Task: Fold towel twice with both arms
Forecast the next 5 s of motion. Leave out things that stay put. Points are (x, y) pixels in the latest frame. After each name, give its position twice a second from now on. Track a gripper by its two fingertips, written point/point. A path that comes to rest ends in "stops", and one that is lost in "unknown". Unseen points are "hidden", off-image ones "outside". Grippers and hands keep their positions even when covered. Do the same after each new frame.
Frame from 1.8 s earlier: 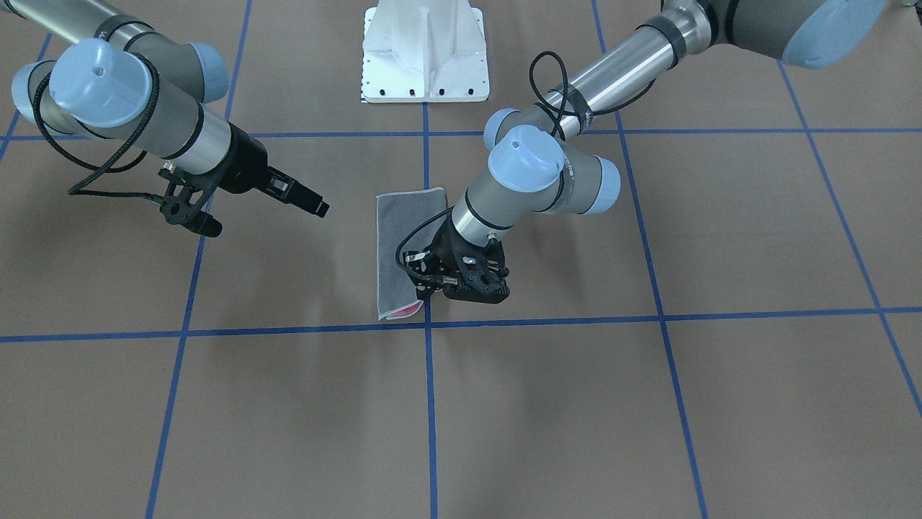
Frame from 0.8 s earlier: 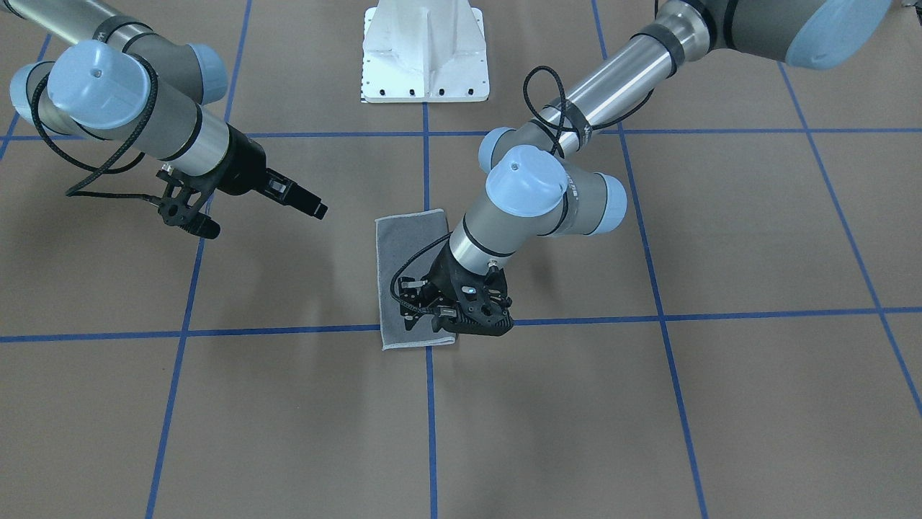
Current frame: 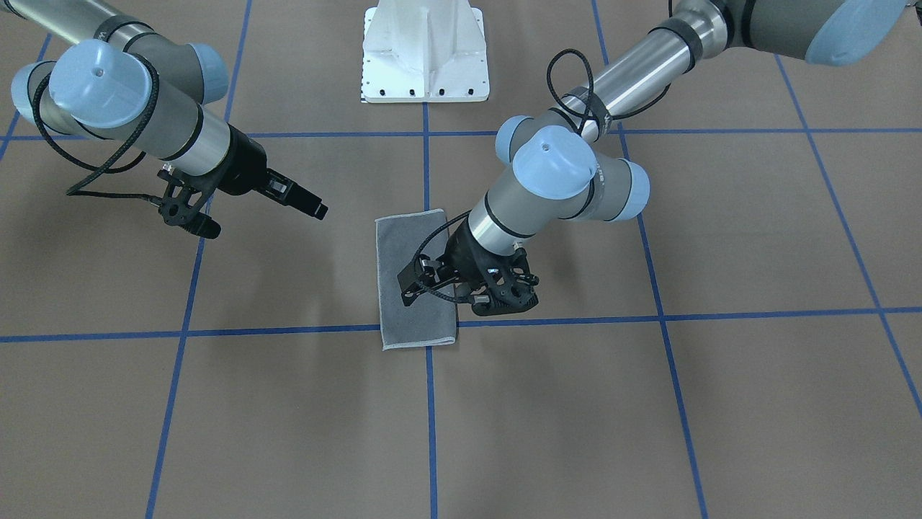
grey and pink towel: (416, 280) (416, 280) (416, 280) (416, 280) (416, 280) (416, 282) (416, 285) (416, 289) (416, 298) (418, 308) (421, 313)
robot's left gripper: (457, 292)/(409, 296) (470, 231)/(430, 242) (457, 211)/(422, 221) (449, 210)/(415, 219) (444, 215)/(414, 223) (437, 219)/(420, 223) (419, 219)/(418, 220) (404, 237)/(403, 238) (408, 279)/(407, 280) (427, 306)/(426, 306) (431, 317)/(431, 317)
robot's right gripper: (324, 214)/(286, 195) (298, 221)/(257, 209) (272, 224)/(230, 218) (269, 225)/(227, 219) (266, 227)/(224, 220) (263, 227)/(222, 220) (254, 229)/(213, 220) stops

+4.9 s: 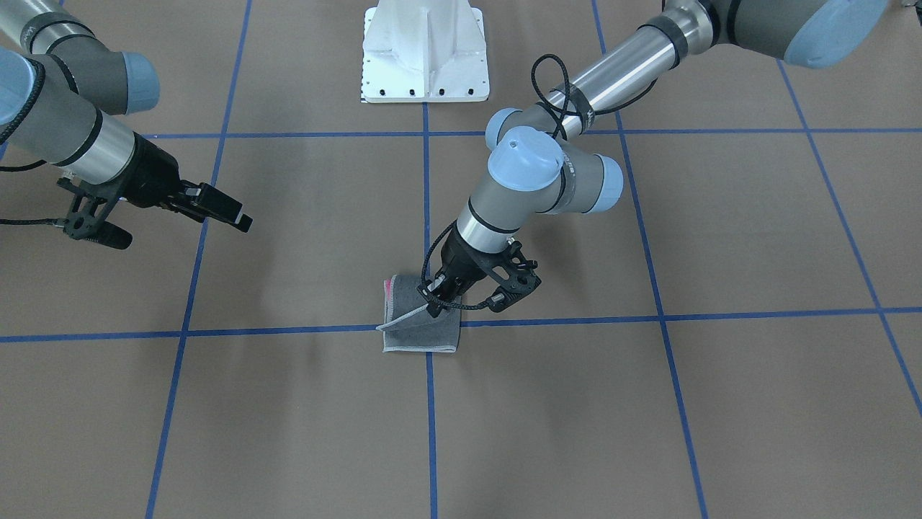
robot's left gripper: (432, 315)/(431, 315) (429, 326)/(429, 327) (433, 331)/(428, 334) (450, 330)/(419, 353) (432, 305)/(397, 328) (429, 296)/(393, 317) (436, 302)/(402, 323) (445, 314)/(411, 337) (449, 320)/(416, 343) (450, 327)/(417, 350) (476, 354)/(441, 379)

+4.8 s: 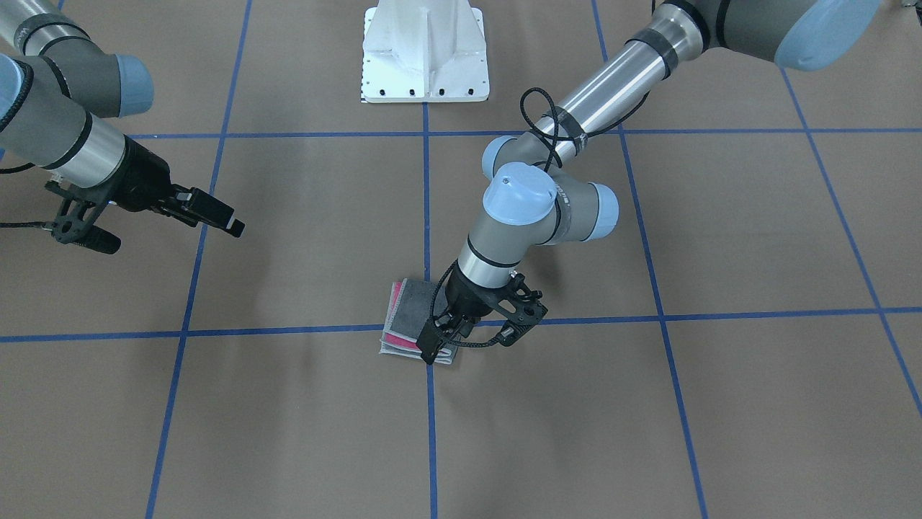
robot's left gripper: (460, 338)/(426, 362) (512, 378)/(473, 404) (664, 395)/(622, 415) (869, 379)/(815, 386) outside outside outside outside outside outside outside
robot's right gripper: (242, 231)/(202, 222) (232, 238)/(192, 229) (180, 272)/(136, 266) (144, 308)/(91, 307) (51, 329)/outside outside outside outside outside outside outside

